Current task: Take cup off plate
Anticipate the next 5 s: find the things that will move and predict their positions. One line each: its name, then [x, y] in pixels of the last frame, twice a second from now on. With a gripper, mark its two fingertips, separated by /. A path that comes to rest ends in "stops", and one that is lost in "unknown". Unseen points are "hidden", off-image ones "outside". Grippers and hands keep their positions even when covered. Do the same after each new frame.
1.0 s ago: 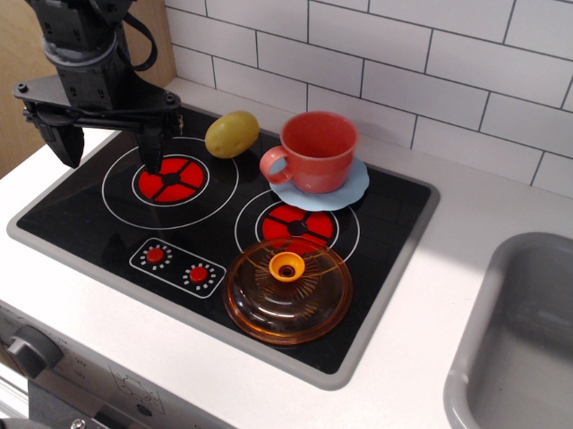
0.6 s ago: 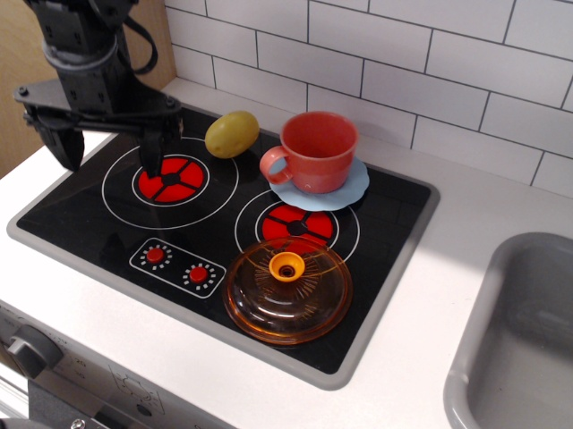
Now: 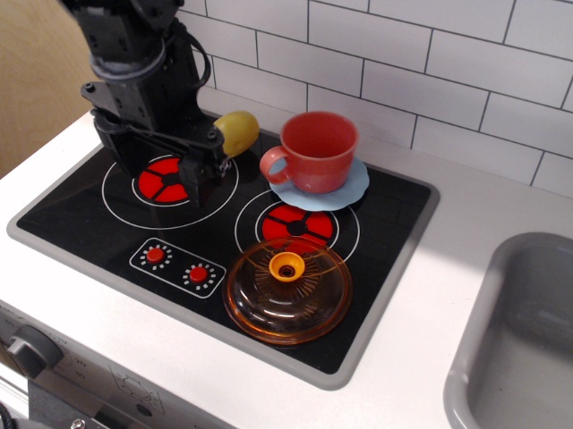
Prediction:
red cup: [312, 153] [312, 153] [312, 153] [312, 153] [316, 151] [314, 142] [269, 115] [173, 120] [122, 141] [100, 158] [98, 163]
black gripper: [133, 177]/[198, 206] [185, 164]/[240, 205] [215, 161]/[264, 205] [241, 167]/[283, 203] [261, 175]/[287, 198] [263, 172]/[276, 183] [213, 150]/[226, 161] [119, 156]/[132, 166] [72, 179]/[85, 188] [52, 197]/[64, 206] [26, 187]/[59, 209]

